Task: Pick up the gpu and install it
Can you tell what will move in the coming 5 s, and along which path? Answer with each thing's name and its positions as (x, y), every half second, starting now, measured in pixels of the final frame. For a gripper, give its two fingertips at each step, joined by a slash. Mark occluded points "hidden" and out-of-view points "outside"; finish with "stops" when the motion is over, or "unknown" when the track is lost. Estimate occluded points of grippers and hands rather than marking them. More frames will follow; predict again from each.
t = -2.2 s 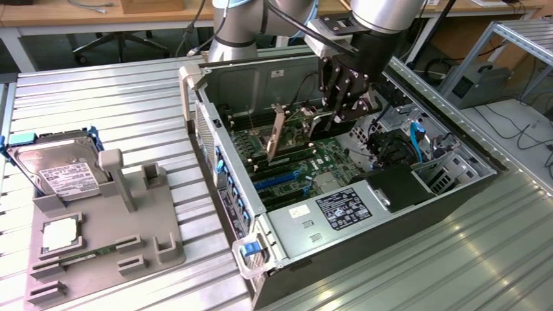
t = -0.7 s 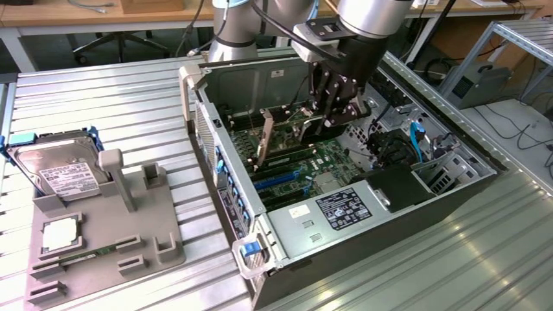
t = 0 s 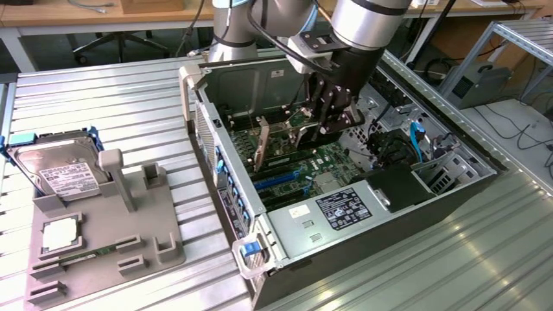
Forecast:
graphics card with metal bracket: (296, 145) (293, 150) (291, 153) (289, 154) (288, 155) (287, 158) (285, 160) (284, 163) stops
gripper: (311, 131)/(316, 139) (308, 137)/(313, 144) (307, 137)/(312, 144) (305, 138)/(310, 145) (304, 138)/(309, 146) (303, 142)/(307, 149) (300, 146)/(305, 153) (299, 148)/(303, 155) stops

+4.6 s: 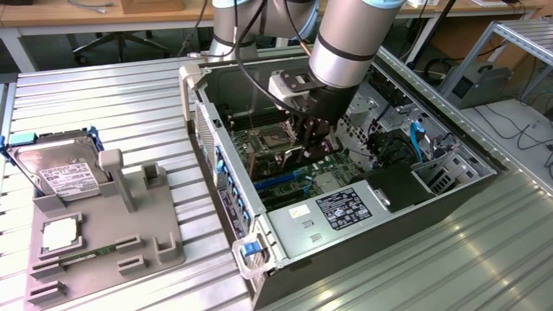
gripper: (298, 151)/(302, 158) (297, 151)/(302, 158) (296, 152)/(300, 159) (295, 154)/(299, 161) (294, 155)/(298, 163) (292, 156)/(296, 164) (292, 157)/(296, 164) stops

